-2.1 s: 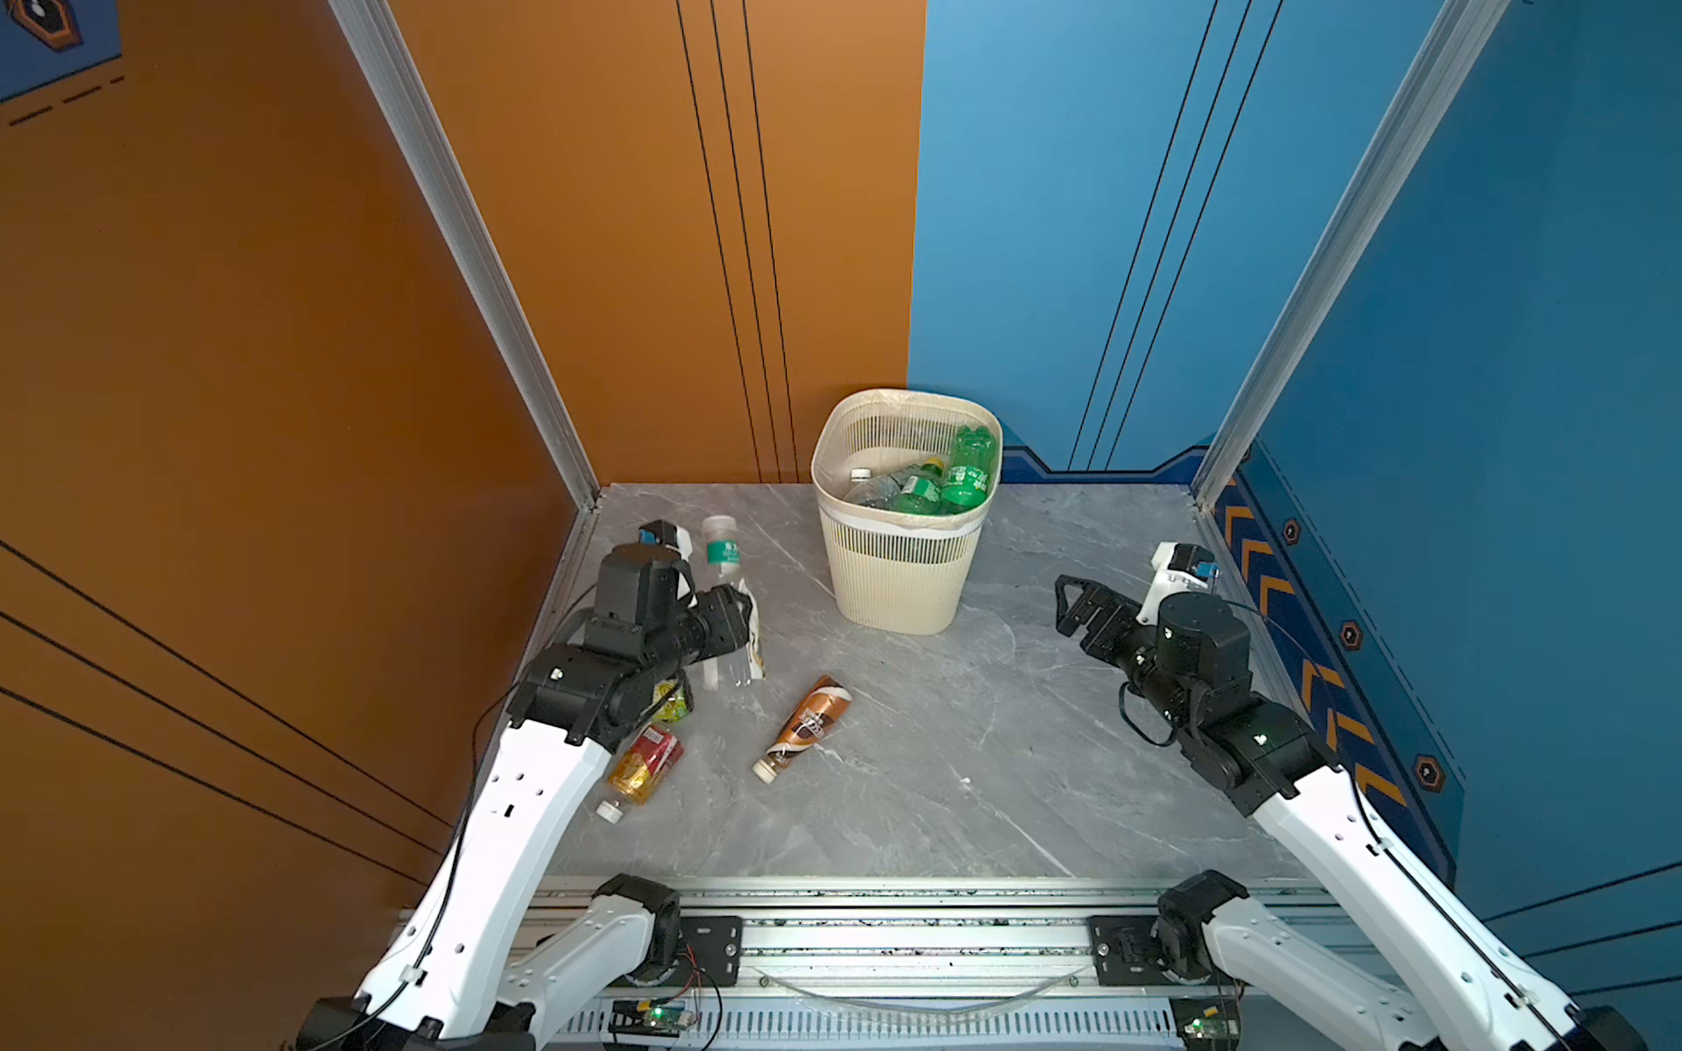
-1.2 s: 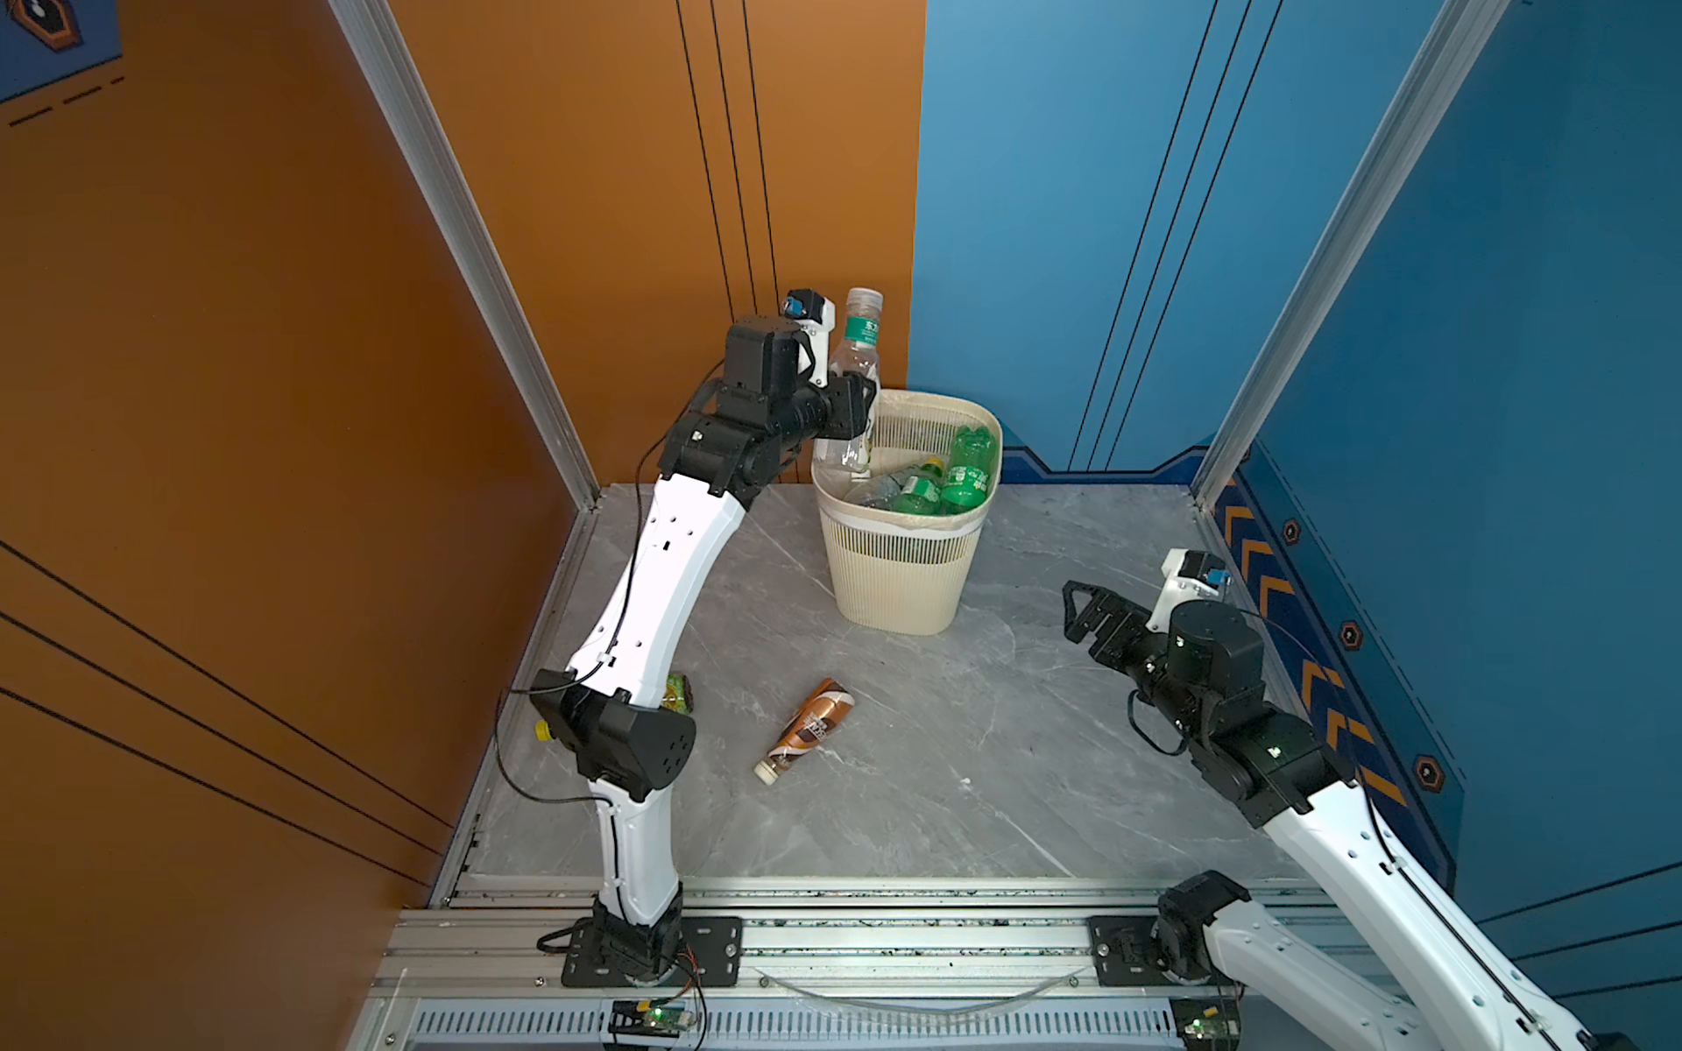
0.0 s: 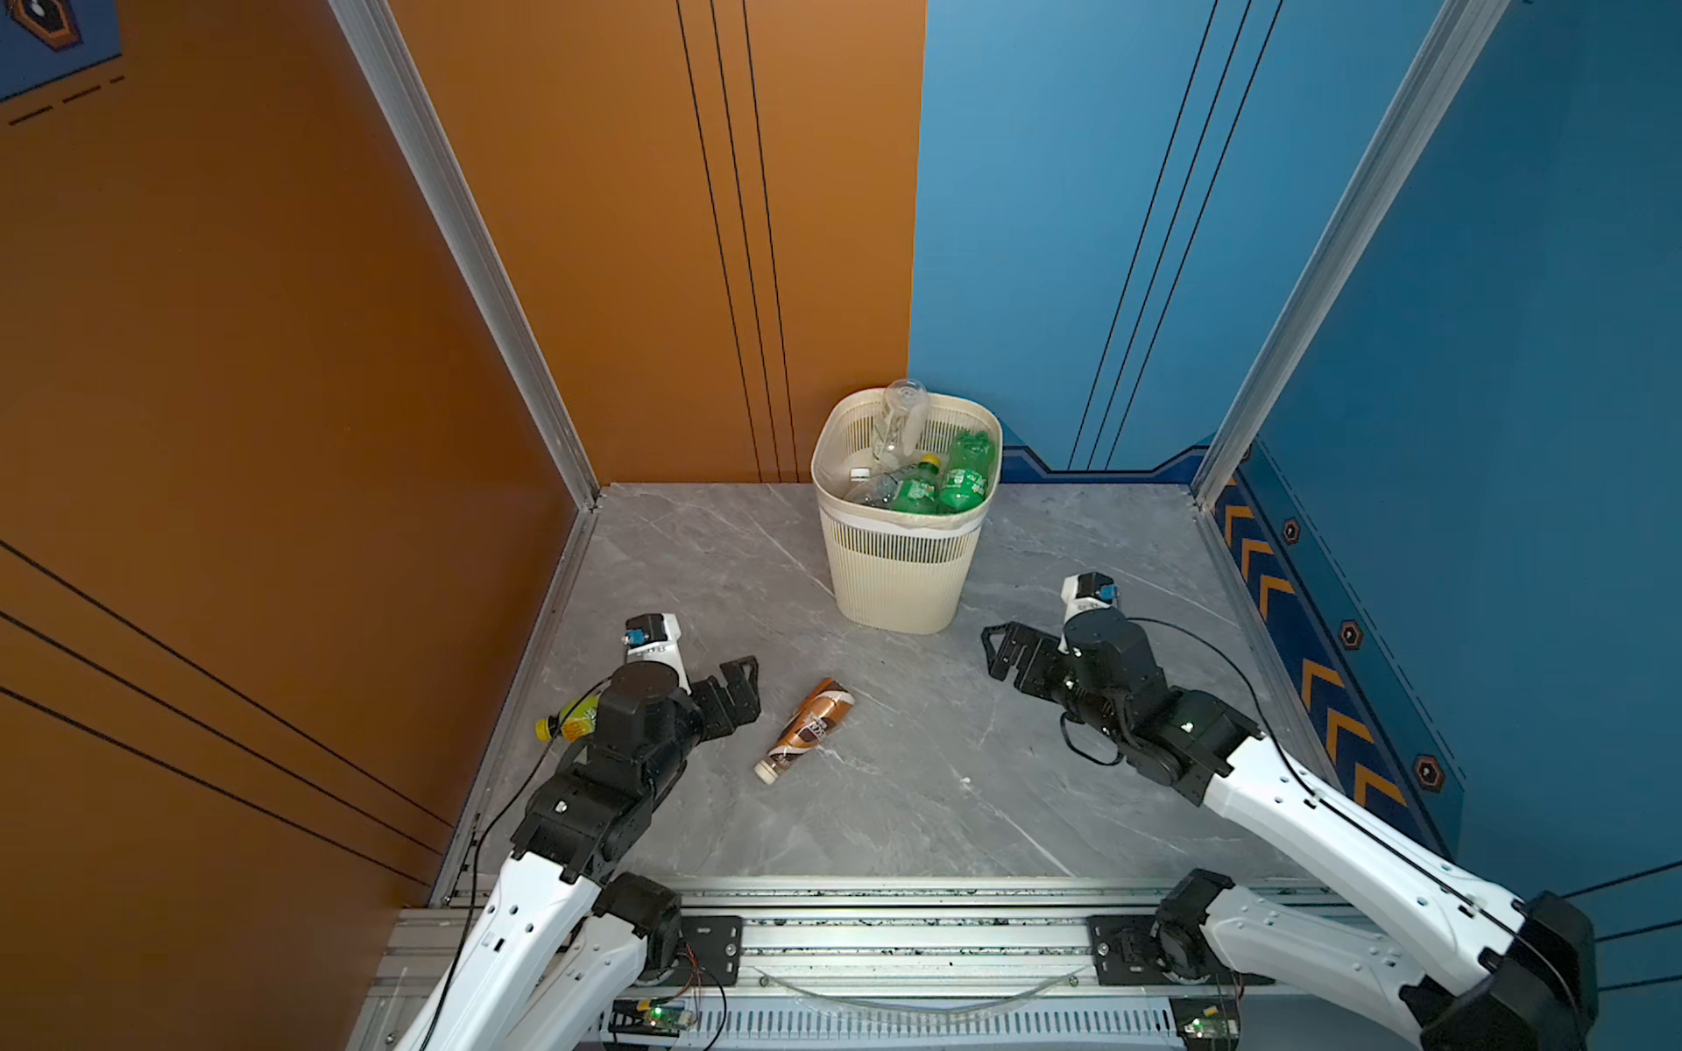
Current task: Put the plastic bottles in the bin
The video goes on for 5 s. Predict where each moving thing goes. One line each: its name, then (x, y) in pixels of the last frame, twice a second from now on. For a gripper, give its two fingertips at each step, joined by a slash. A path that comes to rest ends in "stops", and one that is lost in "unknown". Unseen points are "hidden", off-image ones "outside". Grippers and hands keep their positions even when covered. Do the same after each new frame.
brown coffee bottle: (807, 728) (807, 728) (807, 728) (813, 725) (831, 707) (872, 627) (958, 466) (947, 430) (922, 465) (925, 489) (925, 489)
robot's left gripper: (689, 680)/(753, 661) (663, 701)/(727, 676) (647, 715)/(711, 687) (640, 720)/(704, 691) (637, 723)/(702, 692) (641, 729)/(704, 697) (643, 732)/(705, 699) (642, 738)/(704, 703) (644, 739)/(705, 704) (648, 740)/(709, 705) (652, 729)/(719, 704)
robot's right gripper: (985, 634)/(1045, 654) (865, 701)/(930, 711) (806, 710)/(869, 727) (794, 713)/(850, 731) (815, 706)/(849, 716) (848, 640)/(885, 644) (944, 461)/(986, 462) (933, 415)/(972, 412) (920, 405)/(994, 396) (1054, 575)/(1125, 589) (1064, 574)/(1124, 599)

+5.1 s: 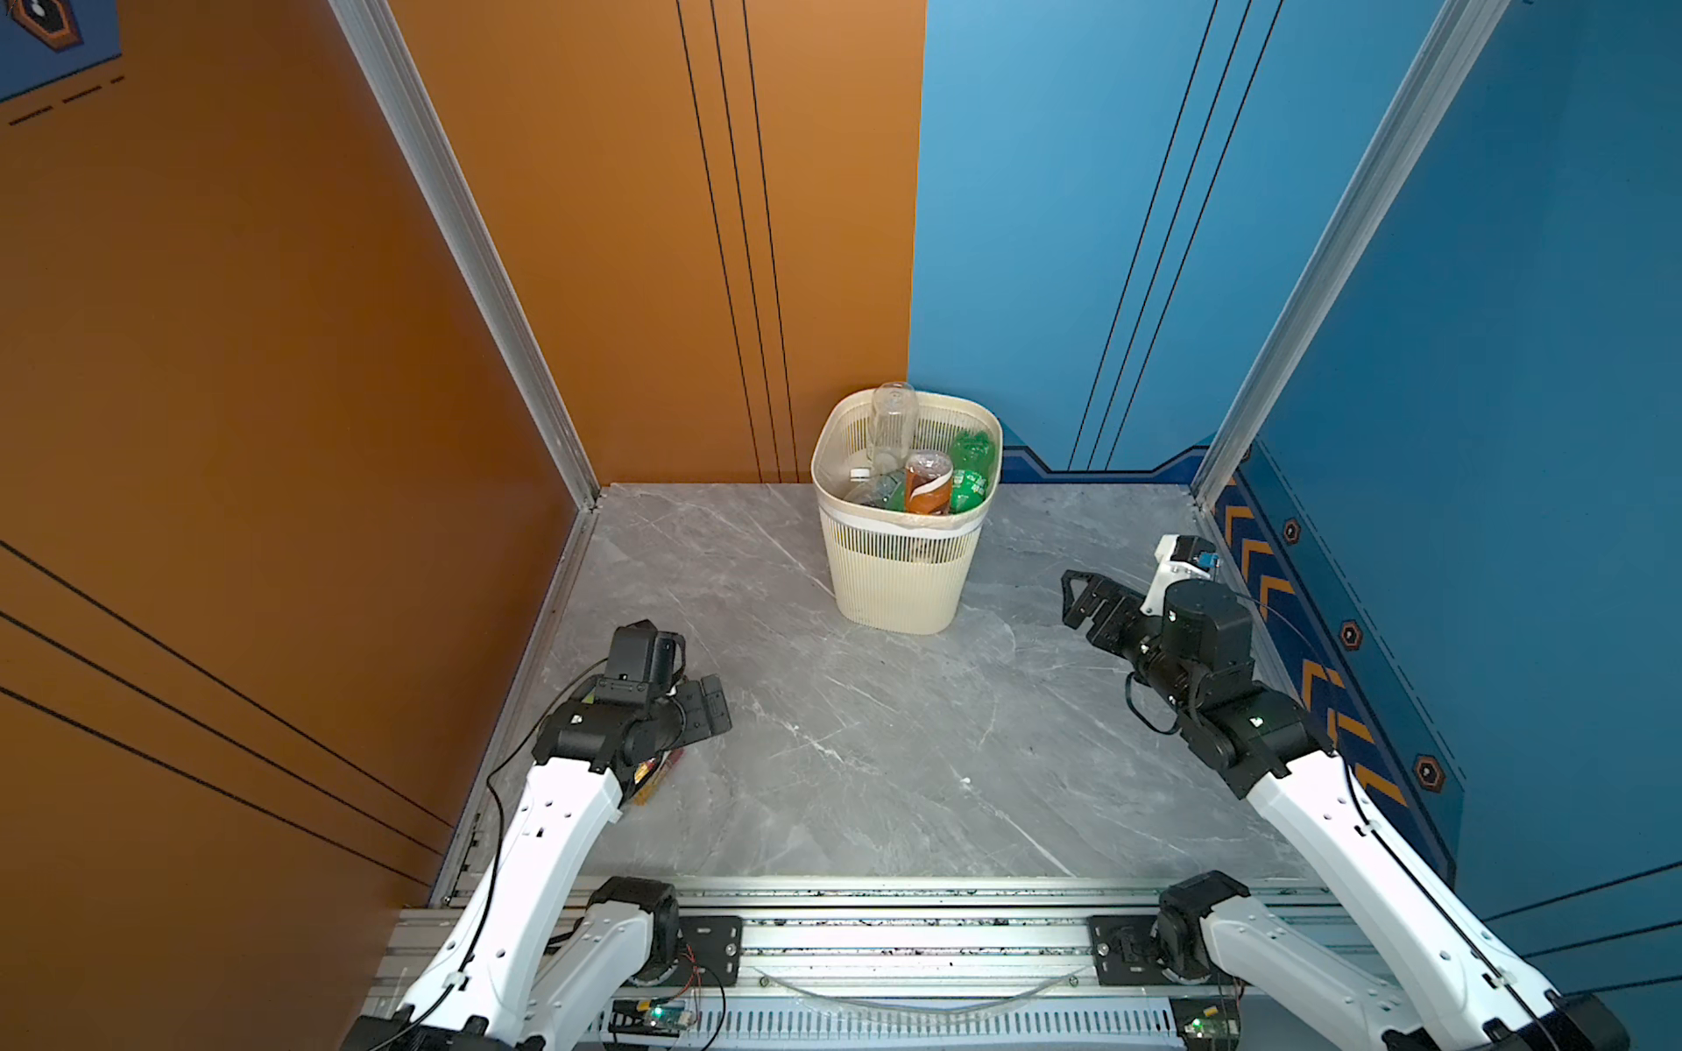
amber bottle with red label: (641, 770) (641, 770) (645, 769) (663, 766) (687, 755) (719, 698) (788, 504) (854, 418) (859, 454) (873, 468) (873, 468)
robot's left gripper: (650, 726)/(719, 704) (636, 739)/(708, 722) (617, 761)/(688, 741) (631, 767)/(695, 741) (678, 772)/(714, 751) (706, 702)/(741, 682) (773, 488)/(815, 480) (844, 394)/(885, 392) (834, 404)/(899, 398) (723, 495)/(796, 480) (596, 707)/(654, 652)
robot's right gripper: (1067, 576)/(1125, 603) (1097, 578)/(1144, 611) (1090, 584)/(1133, 616) (1095, 582)/(1137, 616) (1100, 580)/(1141, 615) (1097, 582)/(1138, 618) (1093, 595)/(1136, 632) (1092, 600)/(1137, 637) (1090, 600)/(1136, 638) (1076, 605)/(1125, 641) (1043, 617)/(1095, 647)

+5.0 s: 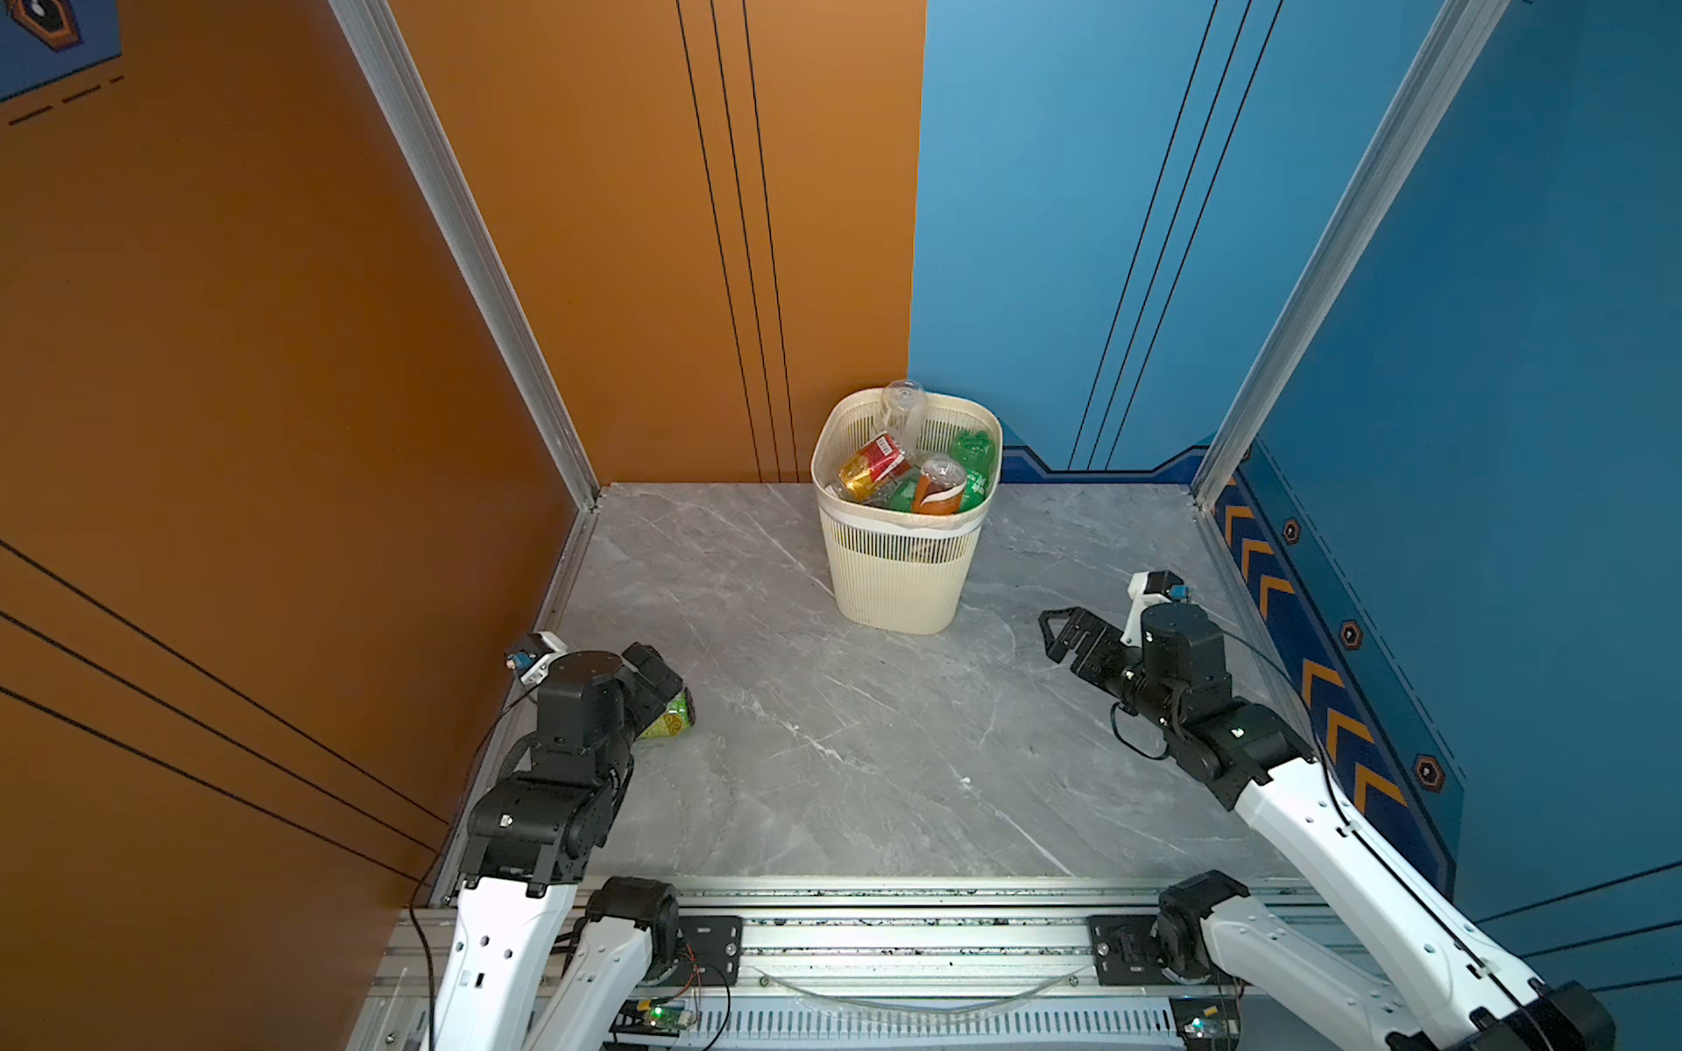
yellow-green bottle: (623, 723) (623, 723) (623, 723) (623, 720) (620, 708) (641, 684) (695, 567) (771, 449) (842, 398) (851, 441) (851, 439)
robot's left gripper: (596, 707)/(654, 652) (587, 781)/(620, 710) (592, 762)/(617, 693) (600, 756)/(624, 690) (617, 748)/(642, 685) (648, 719)/(662, 688) (688, 603)/(709, 582) (773, 438)/(804, 434) (836, 410)/(866, 409) (820, 415)/(883, 412) (702, 540)/(780, 548)
robot's right gripper: (1043, 617)/(1095, 647) (1037, 619)/(1090, 647) (1037, 620)/(1090, 647) (1036, 620)/(1090, 647) (1034, 619)/(1087, 645) (1034, 619)/(1088, 645) (1037, 617)/(1090, 643) (1042, 616)/(1095, 642) (1044, 621)/(1098, 648) (1046, 621)/(1100, 648) (1093, 621)/(1160, 645)

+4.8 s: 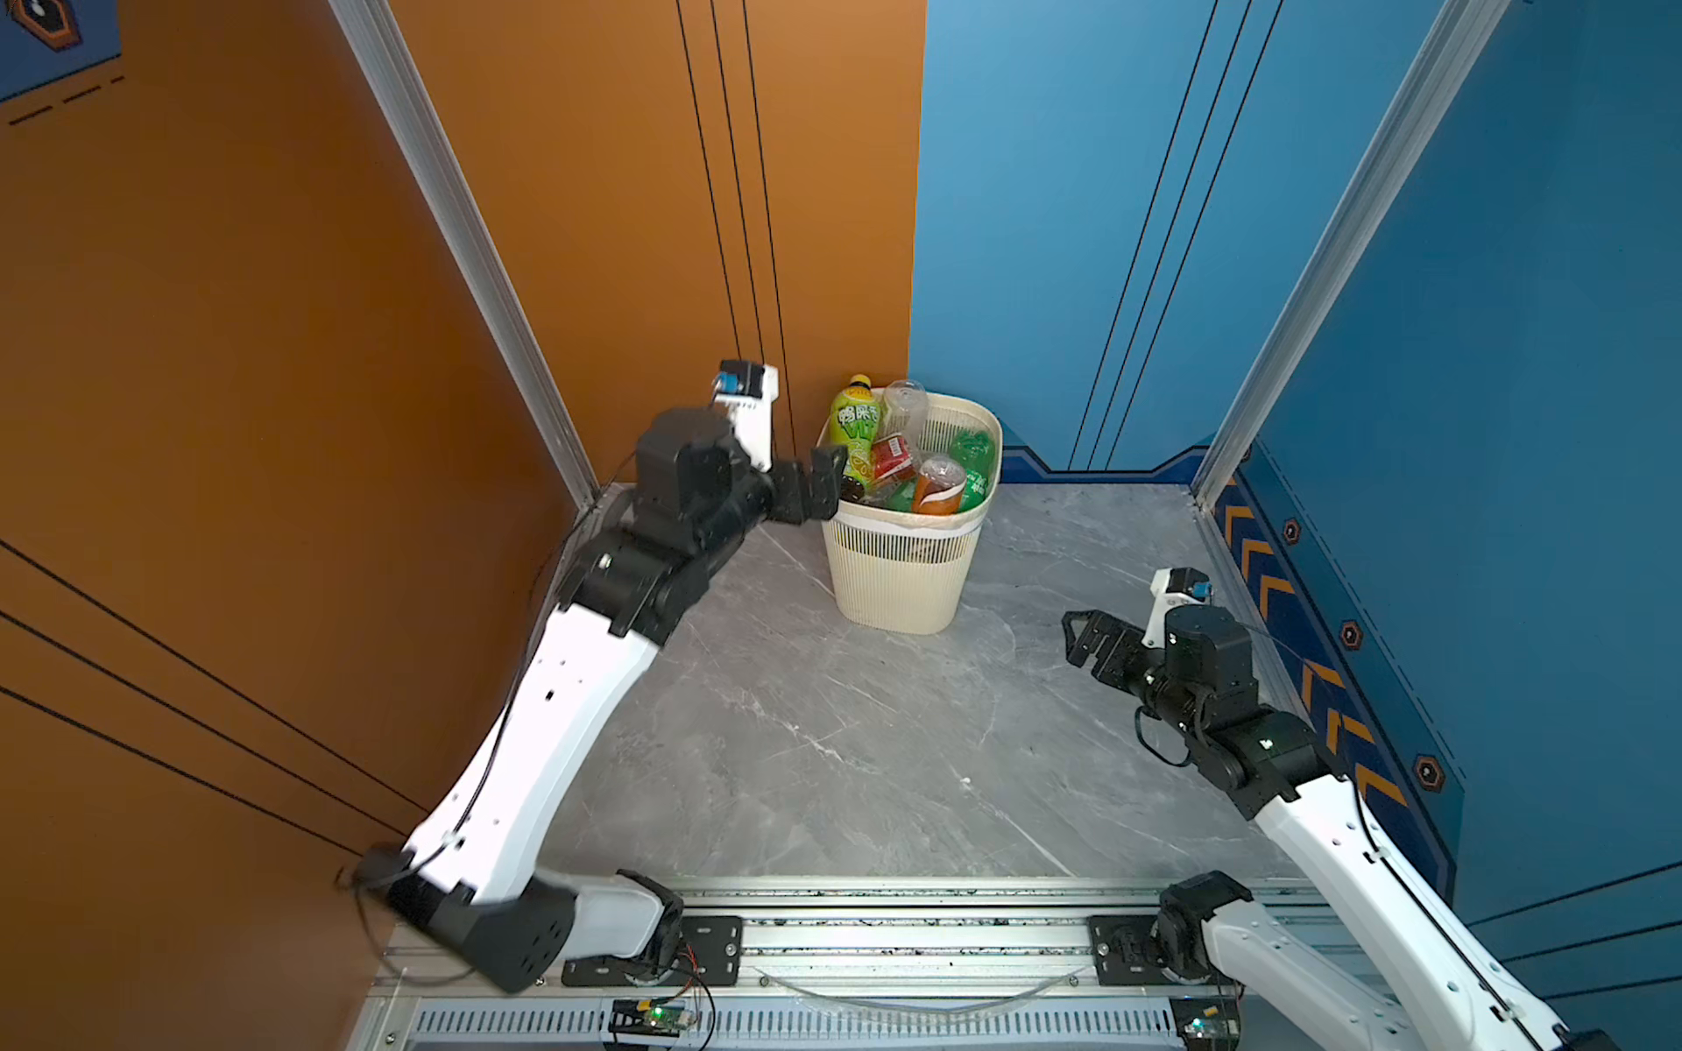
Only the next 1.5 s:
robot's left gripper: (766, 443)/(842, 452) (645, 670)/(721, 664) (624, 691)/(689, 675) (655, 637)/(717, 632)
robot's right gripper: (1067, 618)/(1127, 644) (1103, 653)/(1179, 663) (1098, 647)/(1167, 654) (1083, 626)/(1149, 629)

